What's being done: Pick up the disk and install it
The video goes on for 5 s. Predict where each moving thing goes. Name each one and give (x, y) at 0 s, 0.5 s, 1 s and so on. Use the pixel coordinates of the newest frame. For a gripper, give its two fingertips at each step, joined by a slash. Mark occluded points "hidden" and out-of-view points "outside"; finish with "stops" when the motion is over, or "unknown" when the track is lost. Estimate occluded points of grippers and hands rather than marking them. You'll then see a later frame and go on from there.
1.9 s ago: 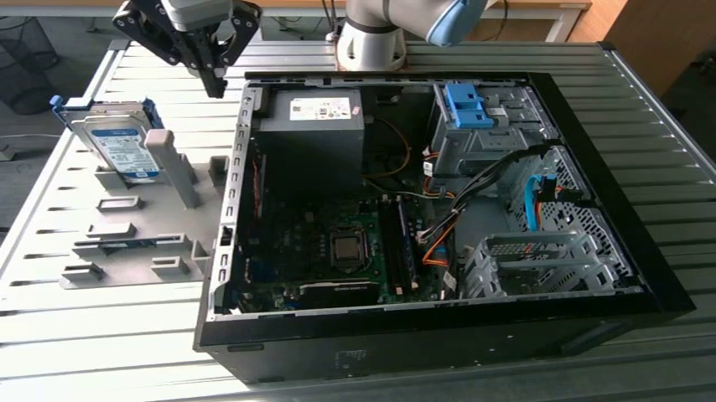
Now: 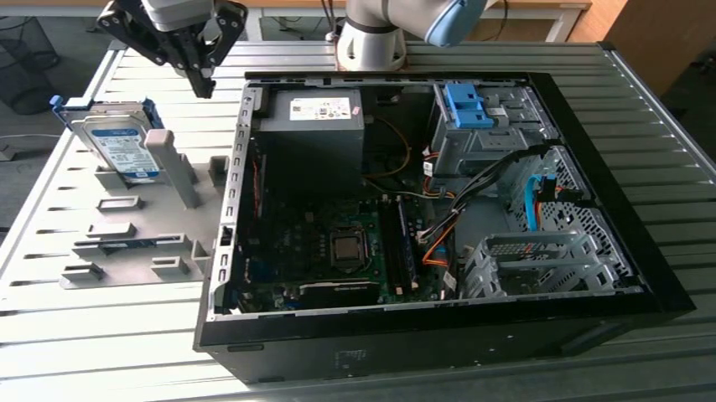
black robot gripper: (200, 96)/(207, 96) (198, 95)/(204, 95) (195, 94)/(202, 94) (189, 93)/(196, 93) (183, 93)/(190, 93) (182, 93)/(189, 93) (181, 93)/(188, 93) (179, 93)/(185, 93) (176, 93)/(183, 93) stops

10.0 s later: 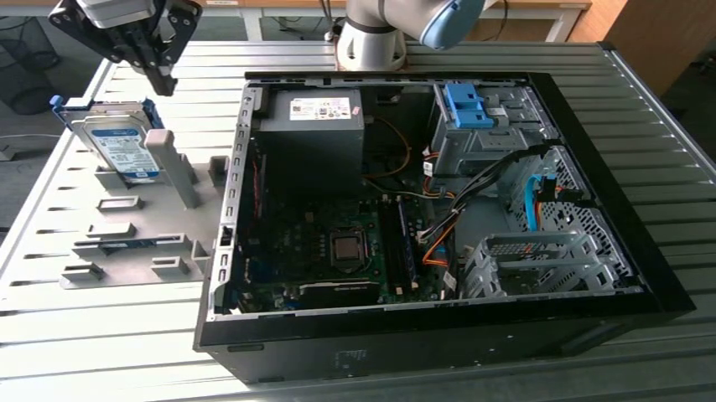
black robot gripper: (161, 94)/(168, 94) (160, 94)/(167, 94) (159, 94)/(166, 94) (158, 95)/(165, 95) (157, 95)/(164, 95) (156, 95)/(162, 95) (151, 94)/(157, 94) (145, 93)/(152, 93) (138, 92)/(145, 92) (131, 91)/(138, 91) (124, 90)/(131, 90)

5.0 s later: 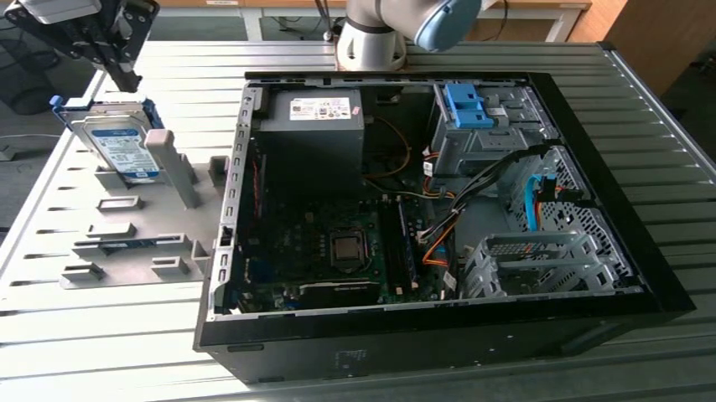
black robot gripper: (124, 90)/(131, 90) (113, 88)/(120, 88) (99, 87)/(106, 87) (85, 85)/(91, 85) (69, 83)/(76, 83) (58, 82)/(65, 82) stops

